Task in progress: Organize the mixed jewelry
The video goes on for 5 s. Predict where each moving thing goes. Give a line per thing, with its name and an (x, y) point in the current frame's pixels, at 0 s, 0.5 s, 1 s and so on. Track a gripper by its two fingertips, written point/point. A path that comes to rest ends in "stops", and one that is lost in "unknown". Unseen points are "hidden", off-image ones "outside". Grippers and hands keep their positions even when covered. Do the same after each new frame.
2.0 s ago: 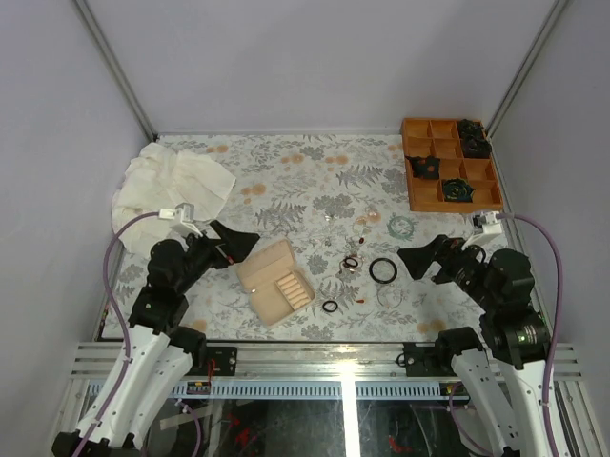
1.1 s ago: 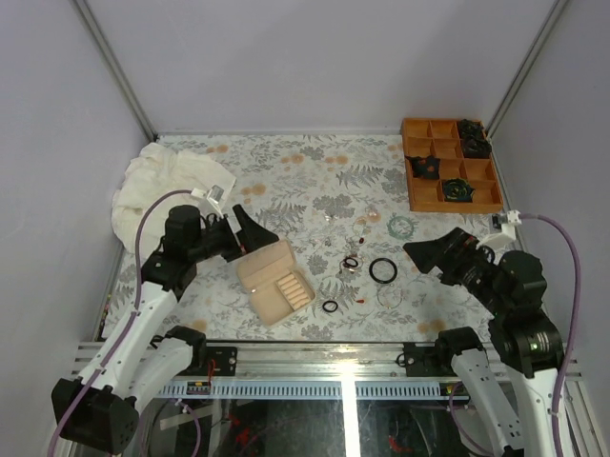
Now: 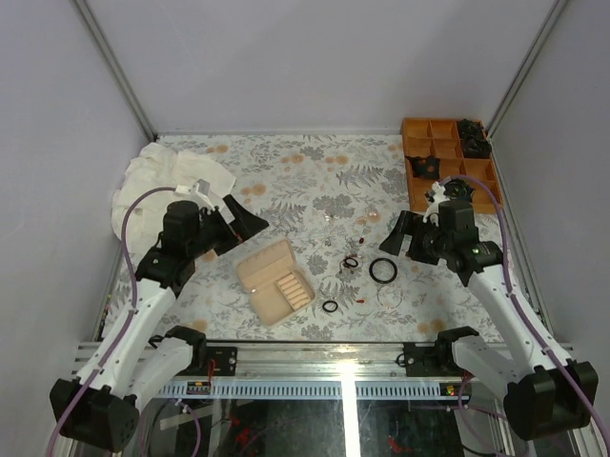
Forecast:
large black bangle: (383, 270) (383, 270) (383, 270) (383, 270) (386, 271) (384, 267) (365, 260) hidden hidden hidden (272, 306)
robot's left gripper: (245, 235)/(267, 221) (240, 231)/(263, 218) (232, 240)/(255, 230) (231, 248)/(255, 238) (231, 248)/(255, 238) (230, 246)/(254, 236) (223, 242)/(247, 232) (208, 239)/(232, 231) (201, 246)/(225, 238) stops
robot's right gripper: (381, 247)/(405, 252) (371, 255)/(391, 256) (378, 274)/(391, 275) (373, 274)/(383, 273) (371, 275)/(376, 274) (372, 268)/(372, 268) (353, 260)/(353, 260) (294, 284)/(294, 284) (264, 307)/(264, 307) (261, 310)/(261, 310) (258, 311)/(263, 307)

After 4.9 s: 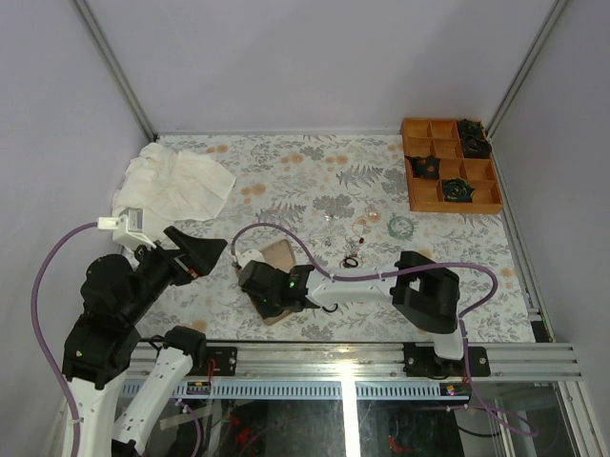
thin silver chain necklace: (319, 238) (319, 238) hidden (319, 238) (319, 238) (319, 238) (319, 238) (329, 246) (338, 256) (336, 262) (335, 267)
robot's left gripper: (200, 248)/(225, 240) (199, 249)/(224, 241) (203, 246)/(229, 236) (207, 226)/(233, 214) (207, 223)/(234, 210) (210, 226)/(237, 212) (210, 226)/(238, 213) (210, 227)/(238, 214) (210, 227)/(238, 214) (224, 227)/(249, 218) (253, 224)/(272, 219)
robot's right gripper: (259, 310)/(262, 308) (256, 314)/(265, 306) (282, 294)/(293, 285) (338, 241)/(347, 239) (327, 238)/(333, 236) (325, 243)/(335, 240) (325, 241)/(329, 240) (336, 243)/(340, 241) (346, 242)/(350, 240) (345, 233)/(348, 231) (341, 227)/(344, 226)

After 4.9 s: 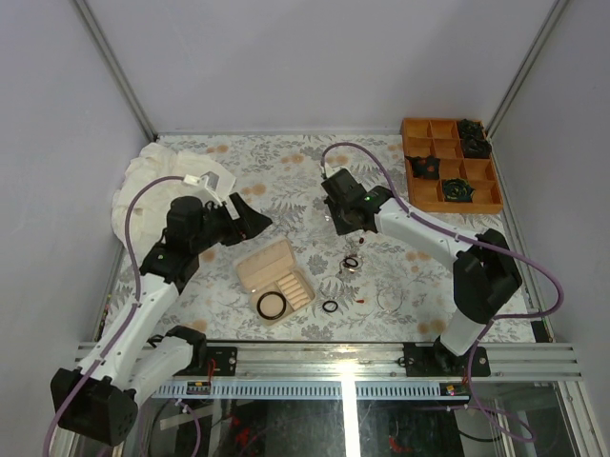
thin silver chain necklace: (335, 268) (335, 263) (336, 256) (336, 244) (336, 236) (332, 231) (329, 228) (332, 229) (336, 233) stops
robot's left gripper: (252, 224)/(271, 218) (261, 225)/(279, 220) (288, 227)/(302, 225) (293, 220)/(308, 219) (286, 214)/(302, 214) (304, 229)/(319, 231) (313, 232)/(326, 235) (313, 235)/(328, 243) (322, 254)/(333, 262) (327, 258)/(332, 260) (331, 254)/(341, 258)
robot's right gripper: (341, 228)/(345, 227) (336, 220)/(339, 219) (337, 221)/(340, 220) (336, 216)/(340, 215) (334, 210)/(338, 209) (331, 205)/(334, 204) (327, 197)/(331, 196) stops

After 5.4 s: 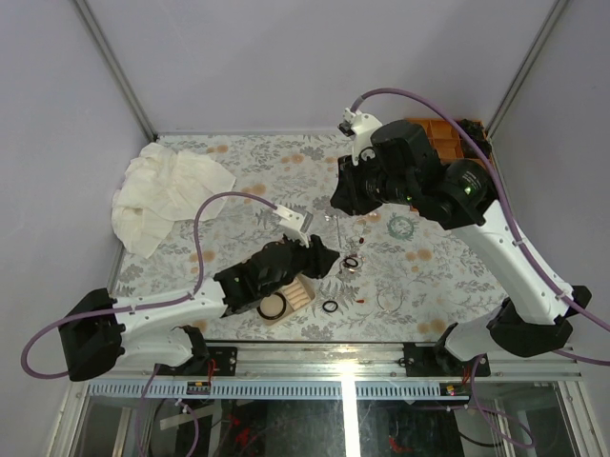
thin silver chain necklace: (338, 233) (337, 233) (345, 238) (360, 257) (365, 282) (365, 296) (364, 301) stops
small red earring: (359, 301) (359, 301) (359, 301) (344, 303) stops
robot's left gripper: (329, 247)/(339, 251) (334, 245)/(340, 247) (335, 244)/(338, 245) (332, 242)/(337, 244) (316, 241)/(320, 242) (285, 243)/(305, 245) (274, 236)/(298, 237) stops
robot's right gripper: (332, 201)/(336, 199) (334, 203)/(337, 201) (336, 203)/(337, 203) (339, 212)/(341, 211) (359, 262)/(365, 259) (360, 284)/(367, 281) (363, 291)/(367, 289) (365, 291)/(368, 289) (364, 293)/(368, 291) stops

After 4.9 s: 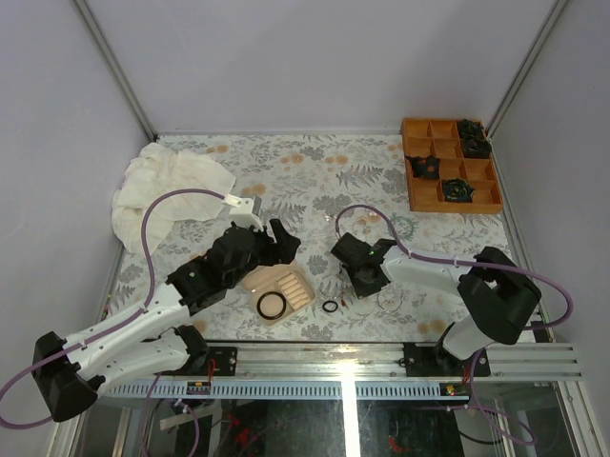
robot's right gripper: (365, 294)/(365, 294) (365, 283)/(365, 283) (362, 290)/(369, 287) (365, 299)/(367, 298) (360, 291)/(360, 291) (362, 292)/(369, 289) (382, 291)/(392, 290) (388, 297)/(399, 297) (387, 297)/(398, 297) (389, 299)/(395, 299) (391, 296)/(391, 296)

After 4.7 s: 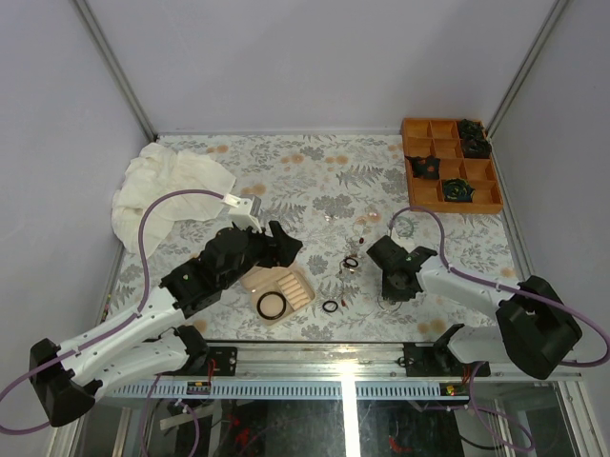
thin silver bracelet: (390, 298) (390, 298) (390, 298) (389, 297) (389, 296) (387, 294) (381, 283) (364, 270) (344, 260) (324, 250) (303, 240)
robot's left gripper: (278, 239)/(300, 241) (277, 235)/(300, 237) (276, 234)/(299, 236) (276, 234)/(299, 236) (276, 234)/(299, 236) (275, 235)/(298, 237) (267, 235)/(289, 236) (257, 241)/(277, 241) (251, 243)/(271, 243) (249, 245)/(269, 245) (241, 247)/(262, 245)
robot's right gripper: (390, 298)/(393, 298) (387, 287)/(387, 287) (382, 292)/(388, 292) (378, 296)/(386, 296) (378, 296)/(383, 296) (379, 290)/(383, 290) (373, 273)/(378, 273) (356, 254)/(361, 253) (342, 245)/(347, 244) (327, 228)/(332, 227) (306, 218)/(311, 216)

